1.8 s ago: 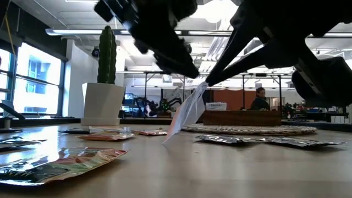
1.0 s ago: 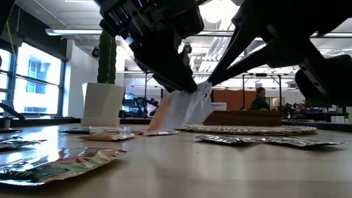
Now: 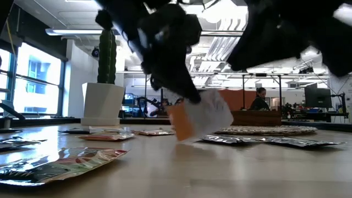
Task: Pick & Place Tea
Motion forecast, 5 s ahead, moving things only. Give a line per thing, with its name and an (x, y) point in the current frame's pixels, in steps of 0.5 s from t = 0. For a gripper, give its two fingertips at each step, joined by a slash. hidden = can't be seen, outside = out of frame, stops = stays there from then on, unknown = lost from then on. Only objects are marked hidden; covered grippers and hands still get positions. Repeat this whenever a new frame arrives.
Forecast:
white and orange Tazo tea packet: (200, 115) (205, 86) (211, 57) (213, 55) (219, 42) (219, 49) (221, 71) (216, 95) (217, 106) (217, 111) (217, 112)
robot's left gripper: (199, 99)/(199, 99) (203, 46)/(203, 46) (207, 47)/(207, 47) (209, 45)/(209, 45) (215, 33)/(215, 33) (205, 44)/(209, 42) (192, 39)/(197, 36) (178, 34)/(183, 33) (176, 37)/(180, 36) (166, 25)/(170, 21) (117, 53)/(121, 50)
robot's right gripper: (230, 68)/(227, 63) (232, 40)/(230, 42) (228, 39)/(225, 44) (223, 44)/(222, 51) (221, 45)/(221, 47) (222, 51)/(222, 51) (223, 76)/(223, 76) (218, 96)/(218, 96) (219, 106)/(219, 105) (220, 94)/(221, 91) (200, 62)/(200, 64)

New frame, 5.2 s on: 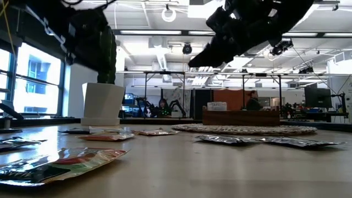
white and orange Tazo tea packet: (109, 130) (109, 130) (108, 130) (103, 129) (101, 128) (104, 124) (108, 121) (111, 122) (128, 108) (170, 49) (204, 3)
black foil tea packet: (301, 142) (301, 142) (301, 142) (301, 142) (301, 142) (303, 143) (305, 143) (307, 143) (311, 142) stops
silver foil tea packet: (229, 140) (229, 140) (229, 140) (229, 140) (229, 140) (230, 140) (232, 140) (236, 140) (245, 140) (249, 140) (249, 140)
shiny reddish tea packet: (156, 133) (156, 133) (156, 133) (156, 133) (156, 133) (156, 133) (156, 133) (157, 132) (161, 132) stops
robot's left gripper: (109, 74)/(112, 70) (107, 98)/(110, 97) (111, 131)/(115, 129) (108, 131)/(111, 130) (110, 131)/(110, 130) (121, 123)/(121, 123) (122, 121)/(123, 120) (122, 121)/(124, 119) (135, 113)/(135, 110) (159, 87)/(157, 83) (176, 26)/(169, 13)
robot's right gripper: (190, 63)/(188, 65) (162, 86)/(161, 86) (162, 85)/(160, 86) (162, 86)/(161, 86) (137, 95)/(135, 91) (127, 127)/(124, 119) (126, 123)/(125, 117) (126, 120)/(126, 120) (134, 93)/(133, 93) (190, 30)/(190, 30) outside

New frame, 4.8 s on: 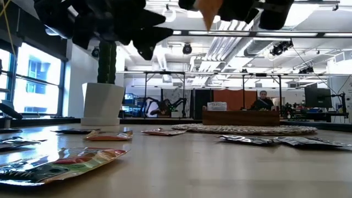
white and orange Tazo tea packet: (208, 4) (196, 2) (189, 0) (193, 3) (209, 14) (220, 9) (208, 11) (202, 6) (199, 3) (204, 9) (216, 25)
robot's left gripper: (173, 31)/(166, 19) (194, 22)/(185, 5) (199, 9)/outside outside (206, 36)/(197, 19) (209, 32)/(194, 8) (211, 30)/(197, 7) (208, 18)/outside (203, 11)/(197, 1) (200, 10)/(200, 9) (215, 33)/(215, 33)
robot's right gripper: outside outside outside outside (225, 10)/(225, 10) outside outside outside outside outside (221, 6)/(212, 6)

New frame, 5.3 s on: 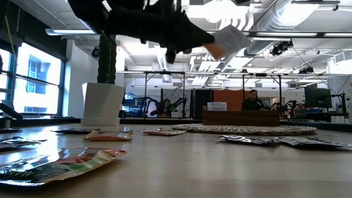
white and orange Tazo tea packet: (227, 42) (222, 37) (219, 36) (217, 38) (216, 35) (216, 37) (221, 57) (218, 94) (217, 104) (216, 108) (216, 111)
robot's left gripper: (214, 39)/(214, 39) (210, 32)/(210, 31) (208, 33)/(208, 33) (207, 35)/(207, 35) (207, 30)/(207, 30) (205, 33)/(207, 32) (196, 64)/(202, 61) (196, 63)/(202, 60) (194, 68)/(200, 65) (193, 70)/(198, 68) (167, 51)/(171, 46)
robot's right gripper: (243, 2)/(237, 4) (229, 34)/(229, 35) (229, 31)/(227, 35) (228, 24)/(226, 29) (227, 34)/(226, 37) (226, 38)/(226, 38) (235, 60)/(235, 60) (225, 88)/(225, 88) (224, 97)/(224, 97) (222, 89)/(223, 88) (215, 45)/(214, 46)

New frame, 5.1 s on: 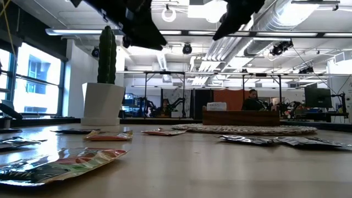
black foil tea packet: (313, 142) (313, 142) (313, 142) (313, 142) (313, 142) (313, 142) (313, 142) (319, 144) (289, 140) (256, 136) (241, 135)
silver foil tea packet: (249, 140) (249, 140) (249, 140) (249, 140) (249, 140) (249, 140) (249, 140) (249, 140) (246, 139) (239, 138) (229, 136)
robot's left gripper: (162, 49)/(166, 44) (149, 55)/(153, 50) (144, 62)/(148, 59) (146, 60)/(149, 56) (146, 60)/(149, 56) (146, 60)/(149, 56) (146, 60)/(149, 56) (147, 60)/(149, 54) (157, 46)/(159, 38) (158, 45)/(160, 35) (157, 44)/(159, 34)
robot's right gripper: (215, 38)/(213, 40) (228, 54)/(224, 58) (227, 82)/(221, 84) (224, 80)/(218, 82) (226, 78)/(221, 81) (251, 71)/(241, 77) (338, 113)/(317, 117) outside/(334, 148) outside/(340, 162) (256, 138)/(247, 133) (216, 97)/(210, 97)

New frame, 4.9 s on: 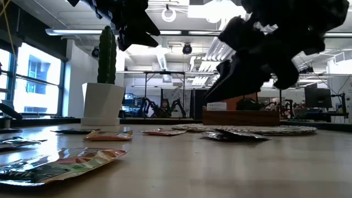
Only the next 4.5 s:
black foil tea packet: (241, 135) (241, 135) (241, 135) (241, 135) (241, 135) (238, 133) (230, 114) (224, 68) (260, 68) (239, 89)
silver foil tea packet: (229, 136) (229, 136) (229, 136) (229, 136) (229, 136) (222, 136) stops
robot's left gripper: (158, 44)/(160, 34) (158, 44)/(160, 33) (157, 44)/(159, 33) (155, 48)/(156, 37) (154, 48)/(157, 37) (154, 49)/(156, 38) (154, 52)/(156, 41) (154, 51)/(156, 41) (154, 52)/(157, 42) (158, 48)/(161, 37)
robot's right gripper: (207, 101)/(204, 100) (232, 120)/(223, 119) (198, 78)/(193, 80) (232, 108)/(216, 107) (232, 125)/(210, 120) (229, 143)/(215, 138) (225, 137)/(221, 136) (212, 65)/(212, 65) (254, 62)/(254, 62) (234, 85)/(234, 85)

